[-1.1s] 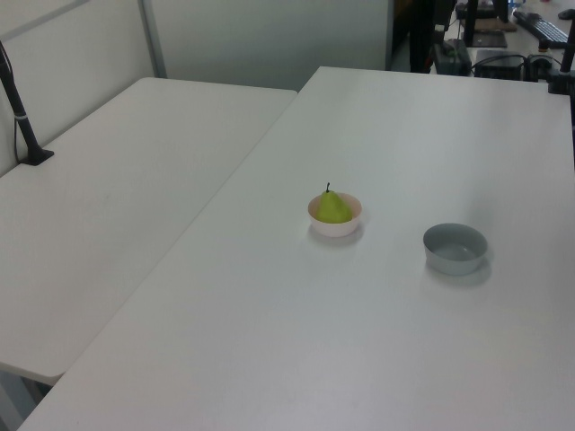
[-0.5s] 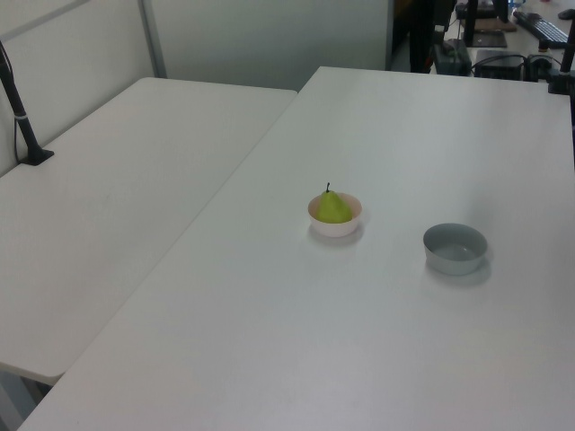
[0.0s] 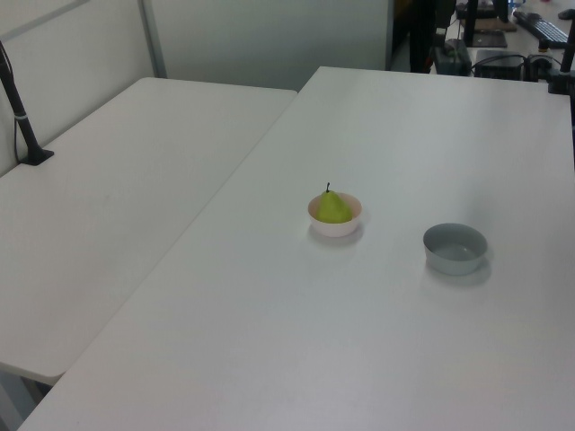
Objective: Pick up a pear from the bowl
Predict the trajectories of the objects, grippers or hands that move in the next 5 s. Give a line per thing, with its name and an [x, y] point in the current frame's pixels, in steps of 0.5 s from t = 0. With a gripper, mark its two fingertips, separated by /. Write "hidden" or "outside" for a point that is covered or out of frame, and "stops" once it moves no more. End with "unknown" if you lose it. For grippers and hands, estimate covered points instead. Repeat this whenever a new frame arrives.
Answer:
green pear: [333, 212] [333, 212] [333, 212] [333, 212] [333, 212] [333, 212] [333, 212] [332, 205] [344, 175] [371, 124] [395, 81]
gripper: [441, 33]/[438, 46] [426, 55]/[429, 69] [385, 92]/[379, 108] [353, 146]/[343, 164] [342, 180]/[333, 201] [340, 194]/[332, 216] [337, 206]/[332, 221] [335, 202]/[330, 217] [346, 172]/[341, 187] [377, 117]/[373, 130] [395, 73]/[392, 85]

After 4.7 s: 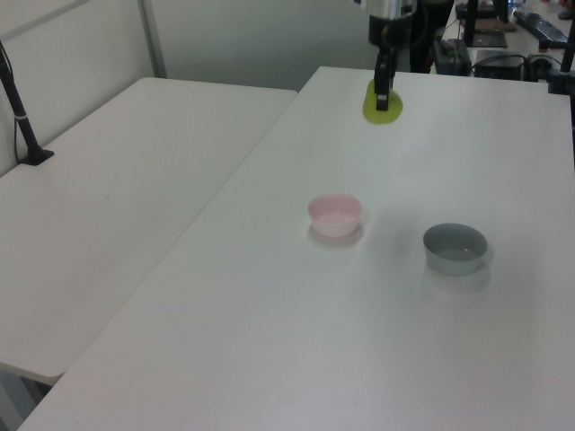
green pear: [383, 103] [405, 63] [416, 64] [423, 71] [409, 111] [406, 137] [407, 146] stops
gripper: [386, 98]/[382, 111] [410, 56]/[408, 68] [424, 53]/[425, 63] [426, 65]/[427, 74] [413, 108]/[411, 118] [410, 131]/[407, 143] [411, 141]/[408, 153] [411, 131]/[407, 148] [417, 108]/[413, 124] [438, 70]/[432, 84] [460, 41]/[458, 53]

